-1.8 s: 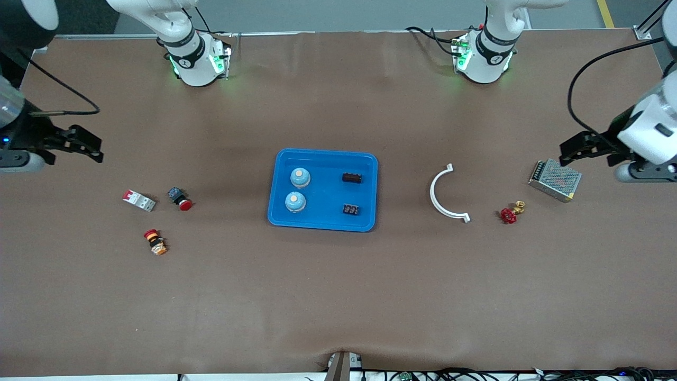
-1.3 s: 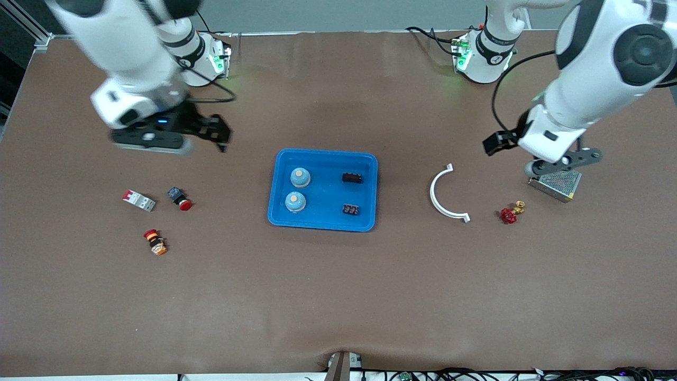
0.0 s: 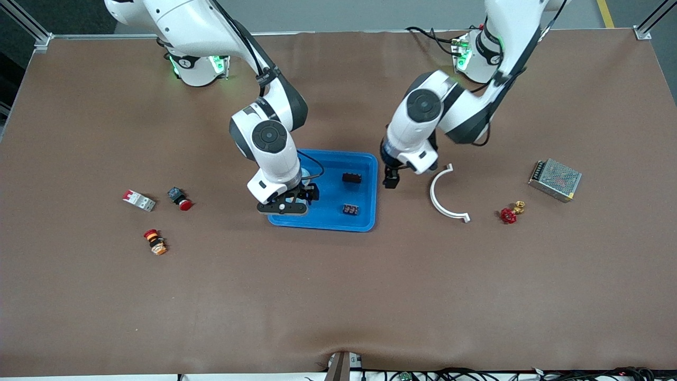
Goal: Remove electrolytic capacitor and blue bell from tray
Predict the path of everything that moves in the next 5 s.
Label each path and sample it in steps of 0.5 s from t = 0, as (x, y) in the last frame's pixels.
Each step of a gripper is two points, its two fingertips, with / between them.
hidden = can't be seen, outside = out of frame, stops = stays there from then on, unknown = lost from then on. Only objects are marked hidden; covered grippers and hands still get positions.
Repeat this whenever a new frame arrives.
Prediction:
robot's left gripper: (386, 183)/(385, 156) (361, 186)/(359, 161) (359, 188)/(358, 163) (355, 189)/(356, 164) (355, 184)/(355, 172) (355, 185)/(356, 177) (366, 179)/(371, 171) (413, 174)/(423, 170) (443, 184)/(452, 183) (467, 194)/(477, 193) (470, 194)/(479, 194)
robot's right gripper: (280, 201)/(309, 202) (279, 206)/(308, 206) (279, 209)/(307, 208) (277, 206)/(304, 205) (279, 205)/(306, 203) (279, 205)/(306, 203) (285, 206)/(304, 205) (271, 201)/(292, 198) (159, 228)/(183, 216) (114, 242)/(134, 227) (118, 249)/(133, 232)

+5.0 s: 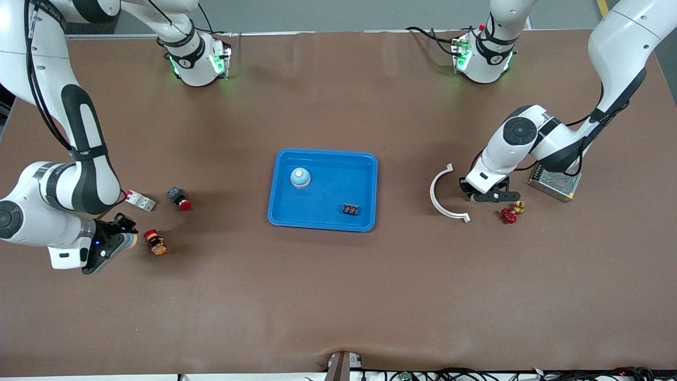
robot's left gripper: (470, 194)/(479, 194) (466, 193)/(476, 193) (445, 192)/(470, 183) (412, 199)/(429, 179) (392, 218)/(398, 192) (367, 217)/(371, 191) (354, 217)/(358, 192) (353, 217)/(357, 192) (351, 207)/(353, 198) (354, 199)/(361, 191) (392, 179)/(402, 175)
robot's right gripper: (118, 248)/(134, 232) (121, 248)/(135, 231) (123, 250)/(137, 234) (121, 252)/(134, 235) (118, 254)/(135, 232) (124, 243)/(146, 224) (169, 216)/(200, 209) (244, 201)/(274, 203) (268, 189)/(296, 191) (276, 184)/(304, 185) (281, 185)/(308, 185)

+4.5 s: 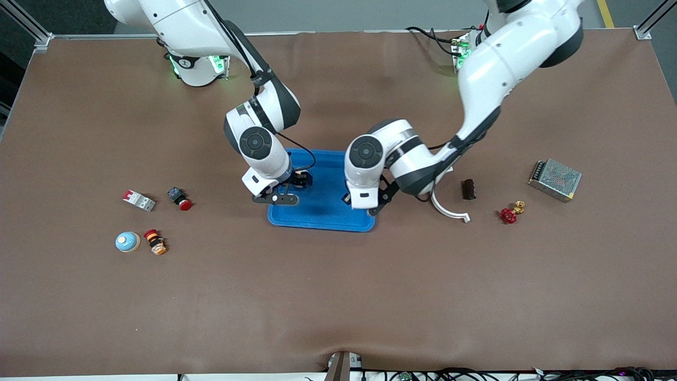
blue bell: (300, 177) hidden hidden hidden hidden hidden (201, 175) (147, 181) (134, 184) (144, 185) (147, 184)
robot's left gripper: (356, 196)/(363, 188) (394, 178)/(405, 175) (407, 177)/(418, 177) (410, 185)/(420, 184) (404, 192)/(413, 191) (398, 192)/(417, 191) (397, 184)/(425, 180) (433, 196)/(463, 190) (490, 219)/(523, 213) (525, 216)/(561, 215) (549, 219)/(588, 218)
robot's right gripper: (277, 184)/(304, 185) (282, 185)/(309, 185) (285, 180)/(312, 180) (285, 180)/(311, 179) (293, 178)/(311, 178) (283, 174)/(301, 174) (199, 175)/(221, 169) (134, 183)/(154, 174) (123, 188)/(143, 180) (138, 187)/(156, 179) (137, 188)/(154, 180)

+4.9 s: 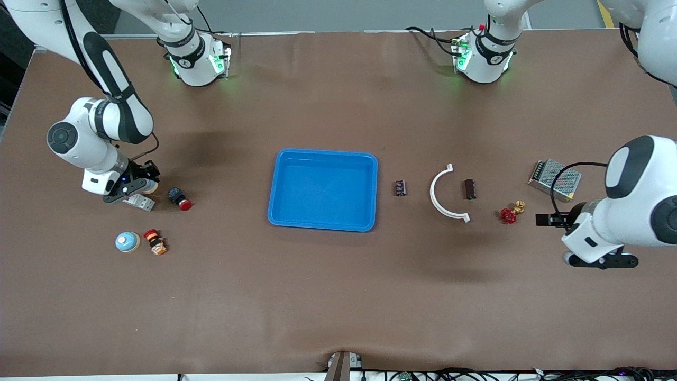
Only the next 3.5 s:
robot's left gripper: (543, 220)/(581, 219) (585, 205)/(627, 203) (599, 160)/(643, 160) (600, 124)/(649, 128) (604, 130)/(656, 134) stops
robot's right gripper: (138, 189)/(155, 180) (139, 185)/(156, 177) (144, 181)/(160, 172) (146, 179)/(162, 170) (132, 174)/(156, 161) (112, 147)/(144, 137) (53, 122)/(94, 119) (39, 134)/(82, 132)

